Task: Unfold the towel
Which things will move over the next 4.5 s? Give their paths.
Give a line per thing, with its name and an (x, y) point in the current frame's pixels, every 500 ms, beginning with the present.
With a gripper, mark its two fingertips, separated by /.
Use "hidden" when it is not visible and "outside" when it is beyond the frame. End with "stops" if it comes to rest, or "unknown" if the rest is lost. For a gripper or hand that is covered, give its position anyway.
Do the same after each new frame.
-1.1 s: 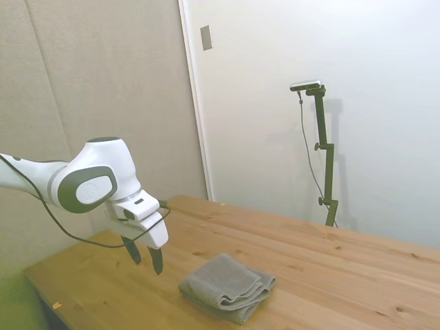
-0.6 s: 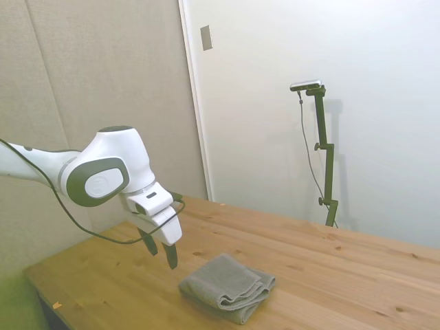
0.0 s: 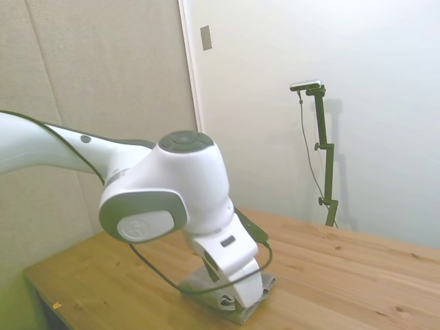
gray towel: (227, 287) (227, 287) (227, 287) (227, 287) (227, 286) (226, 284) (220, 277) (212, 270) (211, 274) (211, 278)
gripper: (241, 308)/(218, 279) (240, 313)/(216, 283) (229, 311)/(206, 283) (226, 314)/(204, 286) (220, 304)/(210, 291) (219, 283)/(218, 282) (193, 235)/(193, 235) (172, 230)/(172, 230) (173, 235)/(173, 235) (178, 241)/(166, 235)

